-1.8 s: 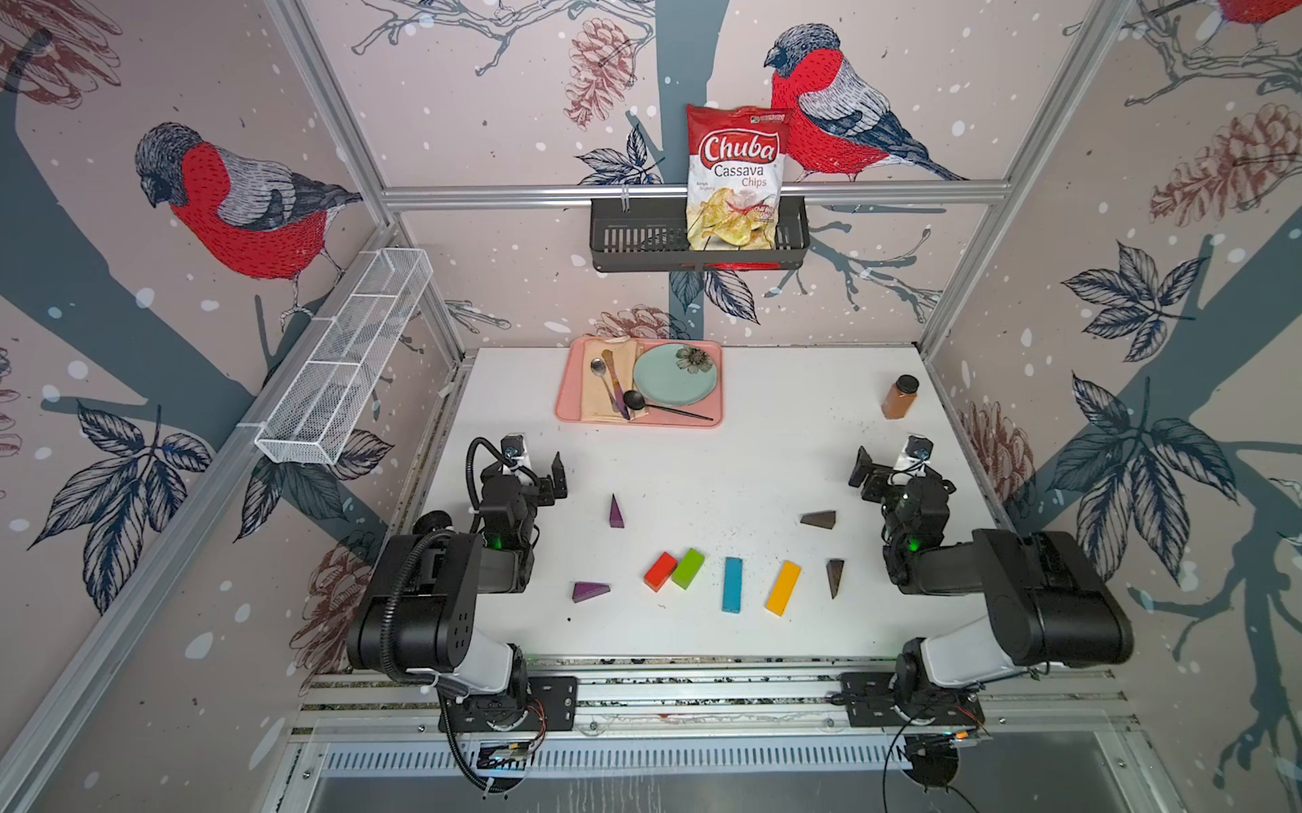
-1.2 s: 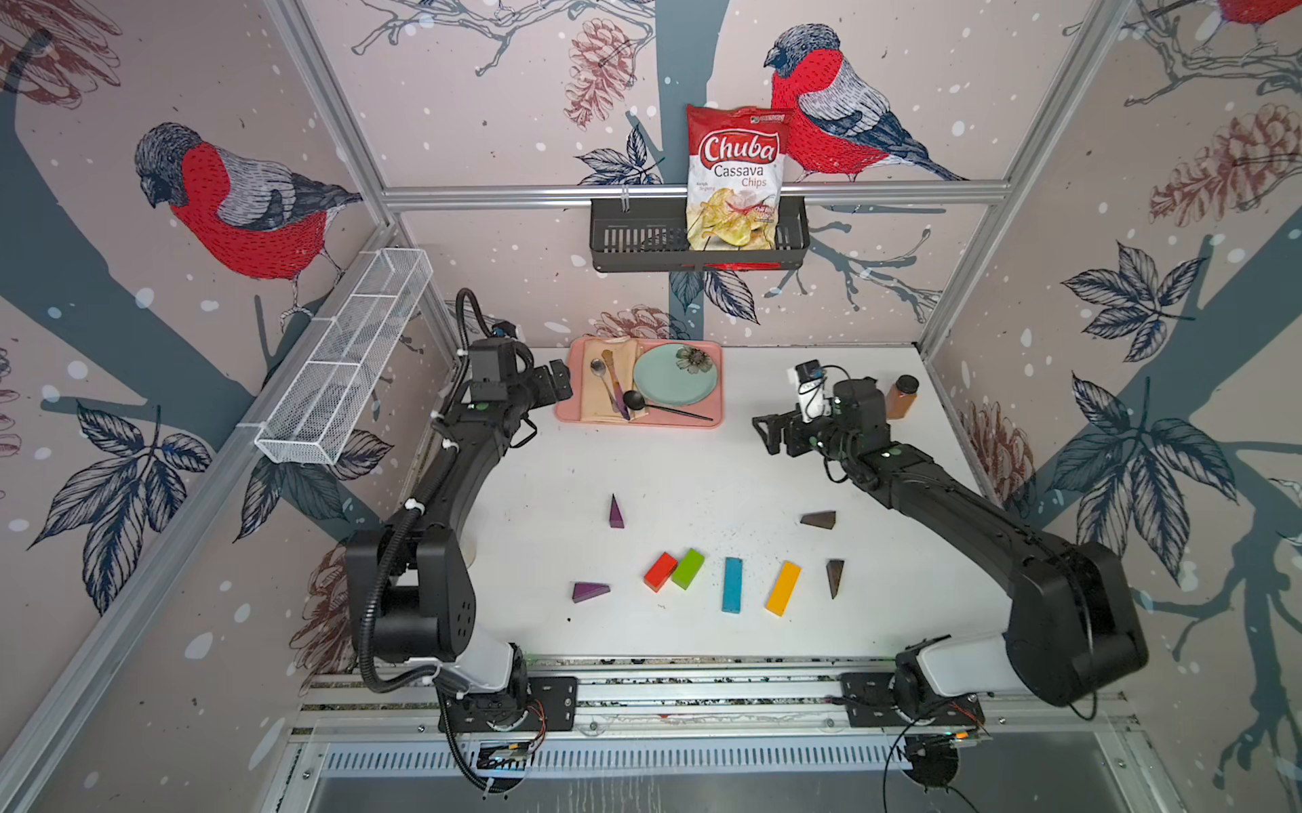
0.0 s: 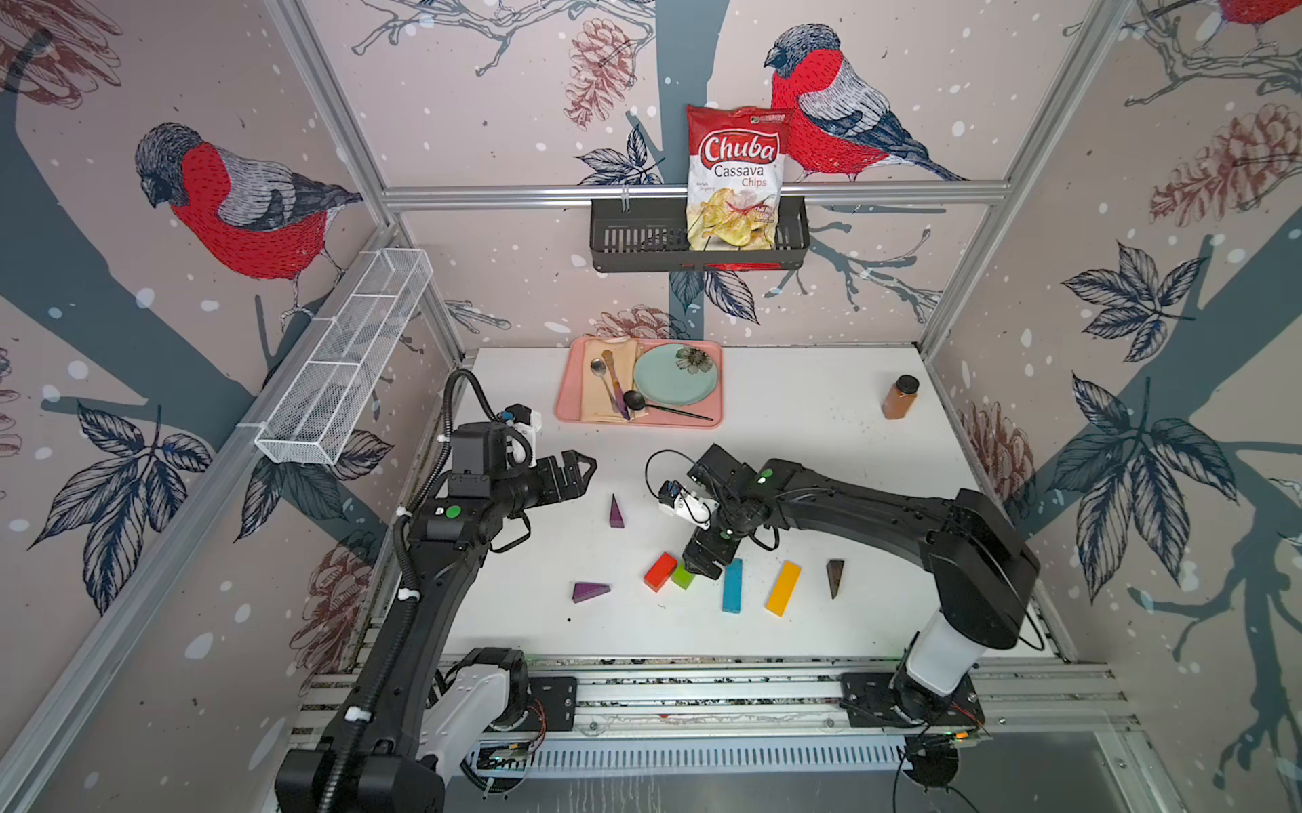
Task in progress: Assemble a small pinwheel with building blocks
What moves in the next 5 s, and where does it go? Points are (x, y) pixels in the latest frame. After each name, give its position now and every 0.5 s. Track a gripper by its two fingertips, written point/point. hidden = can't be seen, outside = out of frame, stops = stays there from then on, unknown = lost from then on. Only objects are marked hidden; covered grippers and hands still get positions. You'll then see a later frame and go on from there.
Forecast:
green rectangular block: (688, 567) hidden hidden hidden hidden (688, 571) (688, 571) (688, 571) (704, 525) (706, 511) (708, 496)
robot's left gripper: (551, 473)/(594, 463) (507, 449)/(557, 436) (501, 456)/(552, 439) (505, 468)/(553, 450) (510, 478)/(559, 462) (508, 480)/(557, 465) (509, 481)/(558, 466) (506, 481)/(556, 465) (512, 480)/(561, 466) (557, 480)/(601, 479) (568, 477)/(611, 484)
robot's right gripper: (687, 570)/(708, 528) (684, 582)/(704, 546) (683, 581)/(702, 546) (695, 570)/(703, 529) (697, 574)/(692, 536) (692, 579)/(686, 545) (696, 583)/(690, 555) (695, 577)/(691, 561) (704, 520)/(702, 506) (712, 492)/(710, 479) (714, 501)/(710, 474)

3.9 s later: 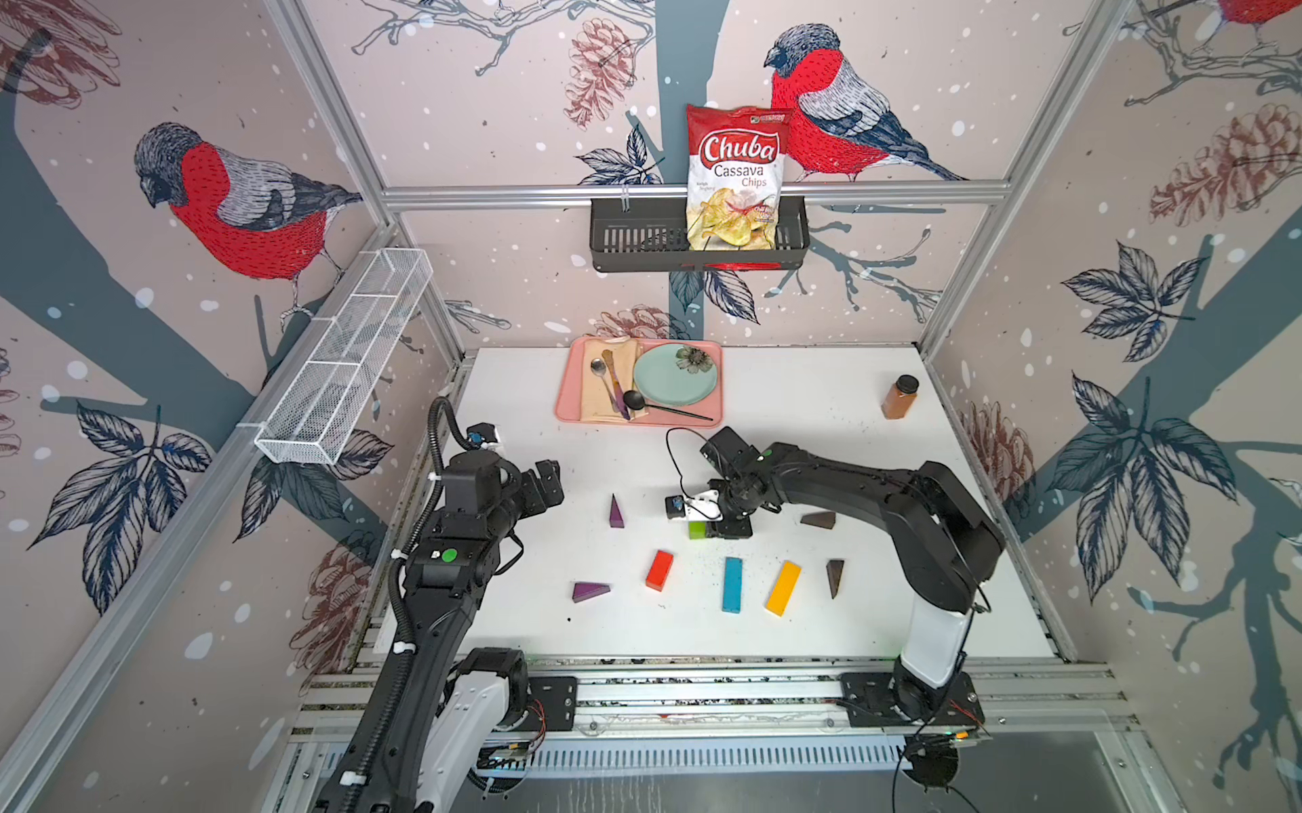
green rectangular block: (704, 528) (706, 514) (708, 499) (710, 484) (710, 484) (710, 484) (710, 484) (710, 484) (710, 484) (710, 484) hidden
red rectangular block: (659, 569) (659, 569) (659, 569) (659, 569) (659, 569) (659, 569) (659, 569) (659, 573) (676, 554) (705, 521) (712, 506)
robot's left gripper: (506, 479)/(556, 464) (552, 480)/(596, 477) (564, 479)/(607, 482) (595, 481)/(632, 497) (633, 513)/(663, 530) (637, 554)/(668, 570) (640, 562)/(668, 576) (652, 565)/(672, 575) (674, 541)/(686, 550) (703, 507)/(708, 520) (711, 501)/(714, 514)
robot's right gripper: (707, 537)/(705, 522) (709, 494)/(707, 480) (714, 500)/(710, 477) (716, 472)/(716, 436) (753, 518)/(770, 475) (763, 530)/(788, 483) (763, 533)/(787, 485) (762, 534)/(786, 486) (767, 529)/(793, 482) (782, 516)/(814, 473) (795, 519)/(828, 477)

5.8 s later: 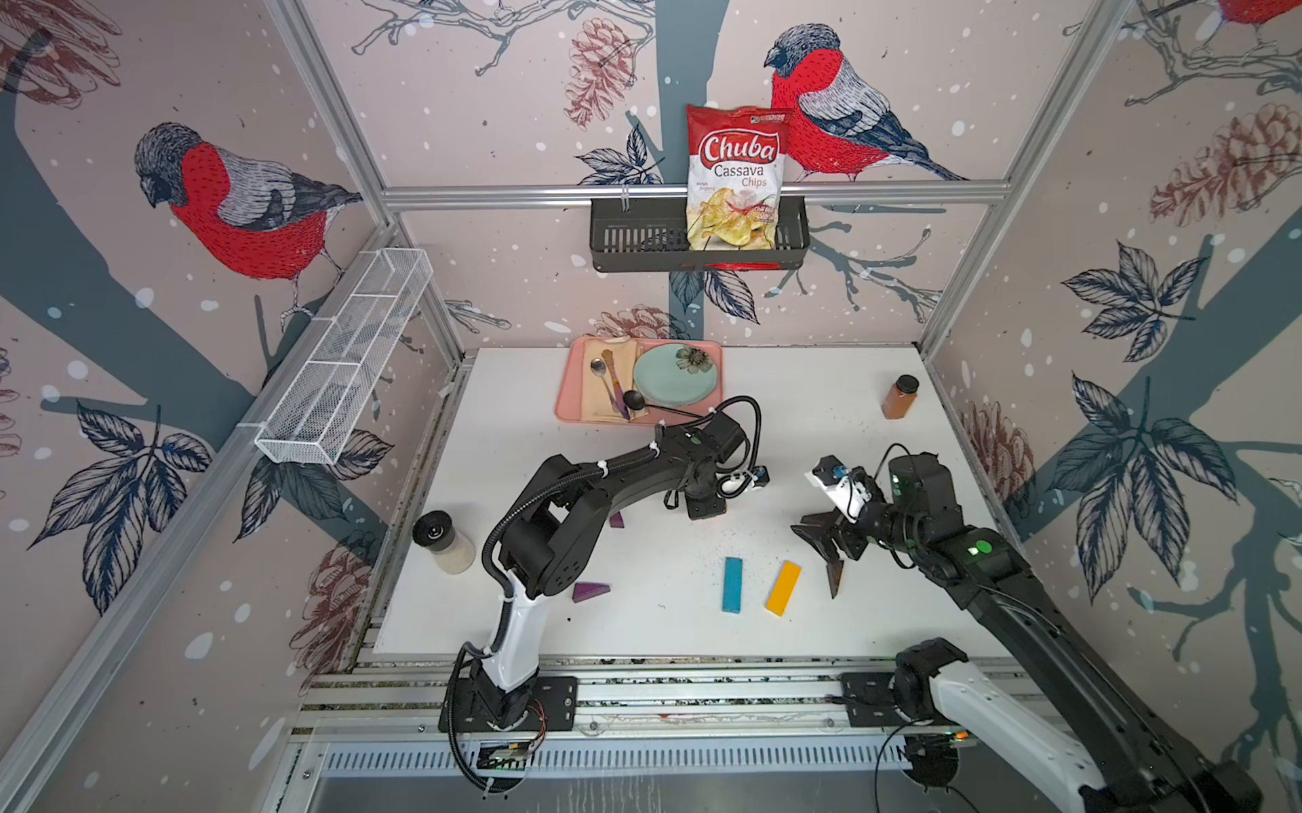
robot's left gripper: (711, 497)/(713, 511) (713, 496)/(715, 510) (713, 493)/(717, 515) (716, 478)/(722, 502) (703, 490)/(709, 516) (709, 481)/(715, 508) (705, 477)/(711, 503) (704, 474)/(713, 501) (675, 474)/(693, 486) (668, 497)/(689, 504) (672, 494)/(692, 501)

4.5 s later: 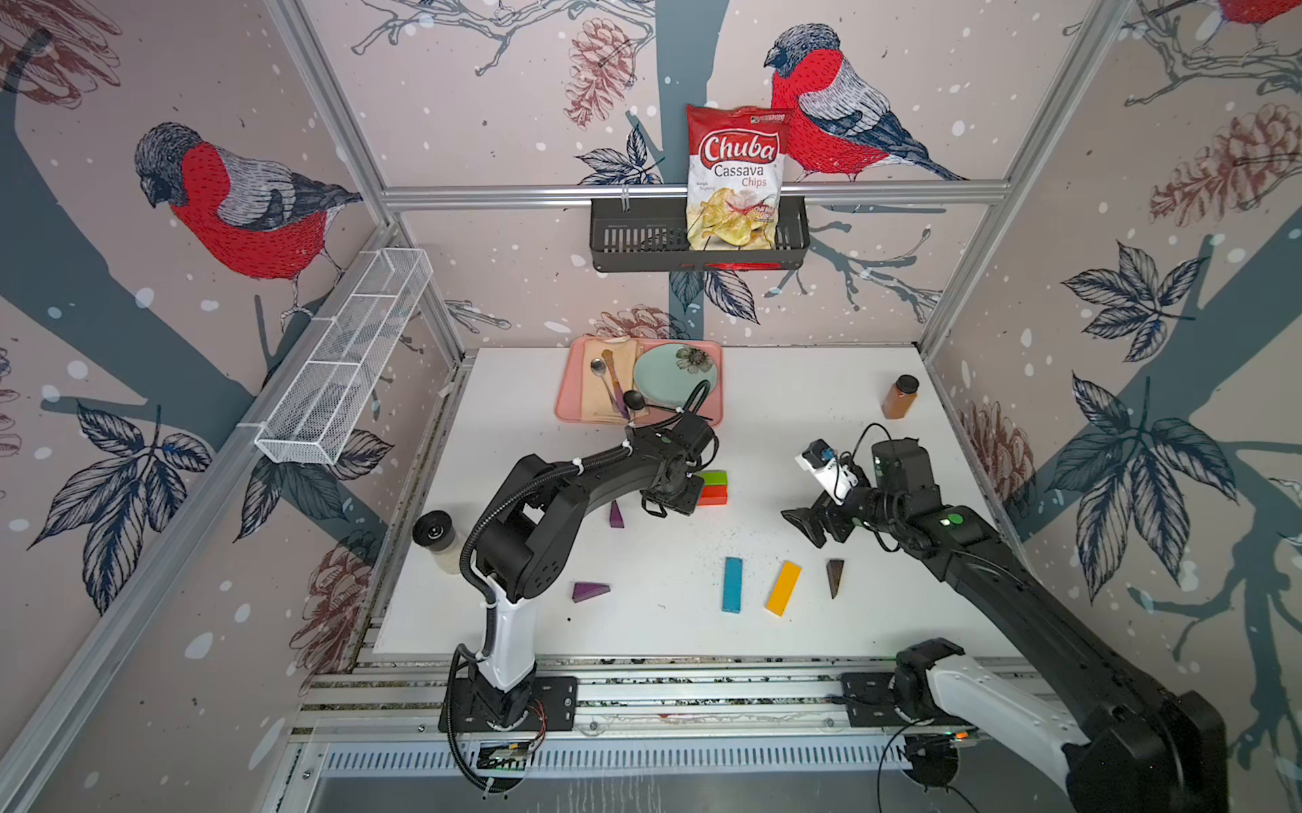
robot's left gripper: (668, 497)/(689, 504) (672, 494)/(692, 501) (675, 494)/(696, 500) (642, 468)/(663, 473) (603, 520)/(625, 519) (612, 521)/(632, 515) (607, 517)/(626, 511) (604, 523)/(621, 517) (606, 522)/(621, 518) (610, 518)/(621, 516) (628, 476)/(640, 477)

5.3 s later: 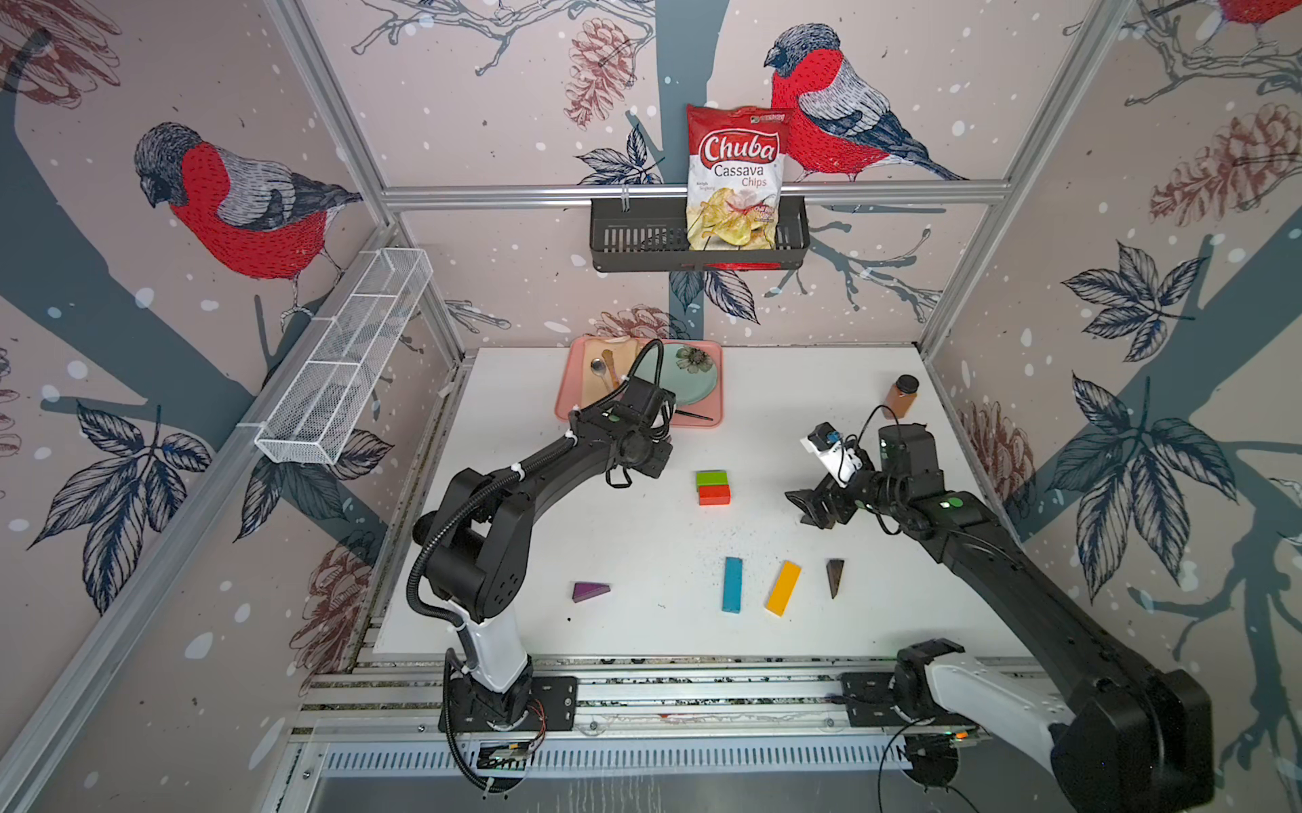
robot's left gripper: (648, 454)/(659, 459) (678, 435)/(683, 445) (672, 433)/(672, 444) (679, 443)/(675, 453) (678, 453)/(674, 463) (681, 454)/(677, 464) (683, 453)/(678, 463) (684, 453)/(679, 466) (686, 446)/(678, 467) stops

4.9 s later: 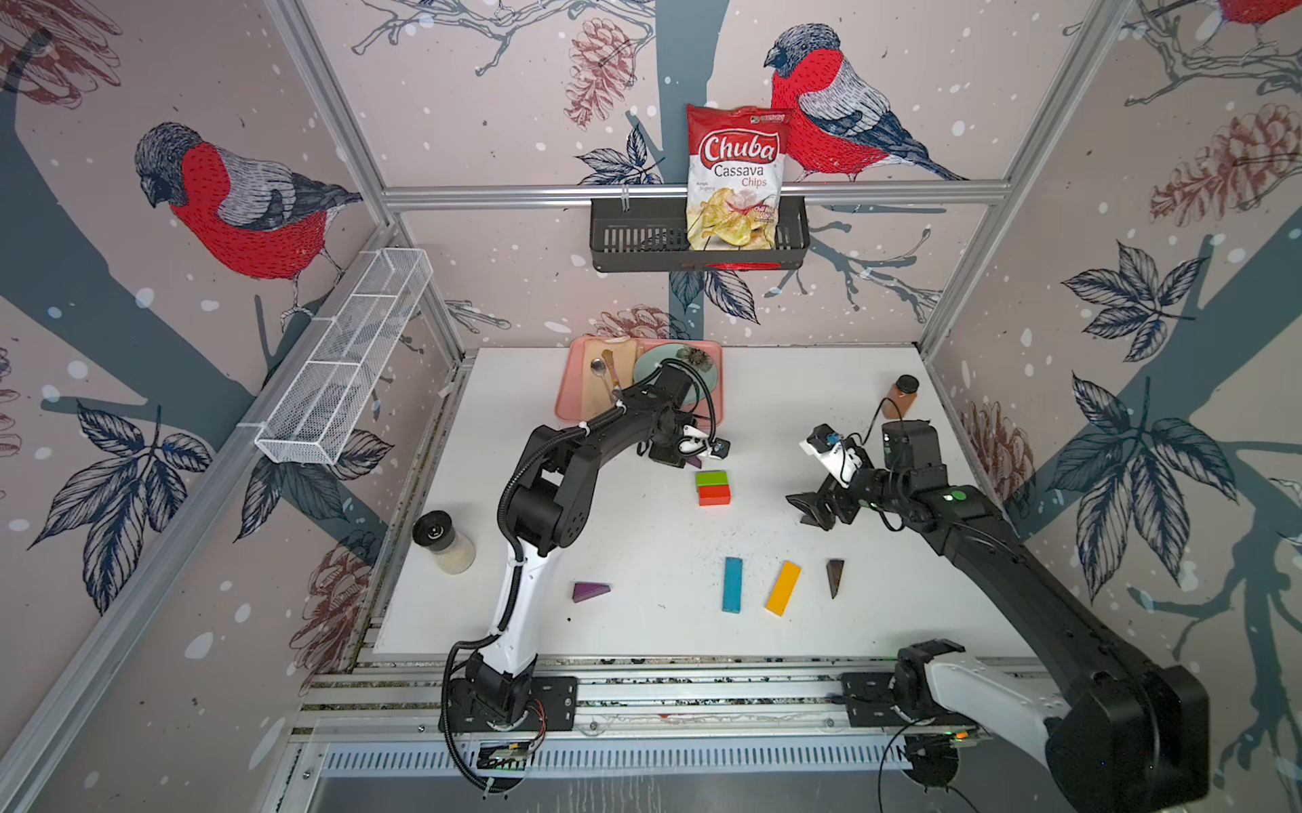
robot's left gripper: (691, 438)/(684, 462) (676, 418)/(678, 432) (677, 417)/(681, 426) (678, 432)/(681, 440) (682, 436)/(686, 444) (687, 437)/(690, 446) (690, 434)/(694, 443) (685, 435)/(689, 444) (684, 429)/(689, 438) (629, 435)/(638, 452) (572, 549)/(574, 579)
robot's right gripper: (789, 498)/(816, 457) (787, 494)/(815, 455) (786, 487)/(815, 448) (787, 489)/(815, 450) (787, 490)/(815, 451) (787, 490)/(815, 451) (787, 491)/(815, 452) (787, 491)/(815, 452) (787, 490)/(816, 451) (783, 494)/(810, 452) (759, 515)/(781, 468)

